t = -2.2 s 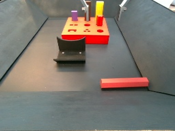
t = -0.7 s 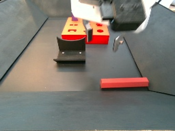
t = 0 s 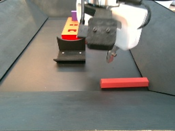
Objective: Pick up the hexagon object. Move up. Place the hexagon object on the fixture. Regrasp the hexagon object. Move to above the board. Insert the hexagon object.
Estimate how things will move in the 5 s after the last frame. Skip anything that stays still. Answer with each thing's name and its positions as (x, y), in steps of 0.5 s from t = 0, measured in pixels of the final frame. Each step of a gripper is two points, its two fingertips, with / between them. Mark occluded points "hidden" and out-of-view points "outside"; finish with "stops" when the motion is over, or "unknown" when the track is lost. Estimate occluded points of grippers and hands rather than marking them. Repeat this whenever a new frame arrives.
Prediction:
red hexagonal bar: (124, 83) (124, 83) (124, 83) (124, 83) (124, 83) (124, 83) (124, 82) (124, 81) (124, 81) (123, 78) (122, 74)
gripper: (92, 48)/(108, 60) (96, 49)/(109, 63) (103, 52)/(115, 67) (103, 55)/(113, 71) (105, 60)/(113, 78) (105, 67)/(112, 85) (104, 68)/(110, 86) (109, 68)/(115, 86) (110, 68)/(115, 86) (111, 73)/(113, 81) (111, 73)/(113, 80)

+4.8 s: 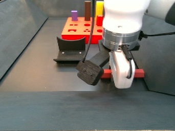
red hexagonal bar: (121, 74) (122, 74) (124, 71) (126, 63) (128, 55) (133, 43) (138, 30) (117, 25) (97, 22) (82, 23) (71, 13)
gripper: (111, 72)/(113, 80) (111, 73)/(113, 80) (112, 69)/(114, 76) (113, 62)/(115, 69) (115, 53)/(117, 61) (117, 43)/(121, 51) (121, 30)/(125, 38) (103, 26)/(109, 32) (86, 25)/(95, 30) (74, 26)/(84, 29) (65, 17)/(76, 20)

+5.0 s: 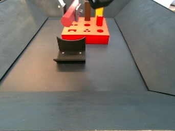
red hexagonal bar: (71, 13) (69, 14) (70, 16) (72, 32) (72, 39) (72, 41) stops
gripper: (65, 17)/(76, 20) (63, 17)/(75, 17) (65, 19)/(76, 19) (67, 35)/(77, 35) (67, 48)/(76, 48) (61, 50)/(80, 50) (58, 39)/(79, 38) (55, 25)/(78, 24) (54, 1)/outside outside outside

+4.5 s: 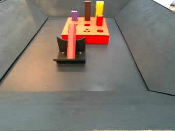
red hexagonal bar: (71, 41) (71, 41) (71, 41) (71, 41) (71, 41) (71, 41) (71, 41) (70, 38) (67, 22) (65, 6) hidden
gripper: outside outside outside outside outside (58, 6)/(81, 5) (60, 23)/(81, 22) (66, 32)/(75, 32) (63, 14)/(72, 14) outside outside

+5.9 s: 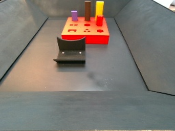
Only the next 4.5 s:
red hexagonal bar: hidden hidden hidden (100, 0) (99, 3) (100, 7) (103, 13) (103, 14) (103, 14) (104, 19)
gripper: outside outside outside outside outside outside (99, 4)/(106, 6) (100, 5)/(108, 7) (99, 5)/(107, 6) (100, 11)/(108, 12)

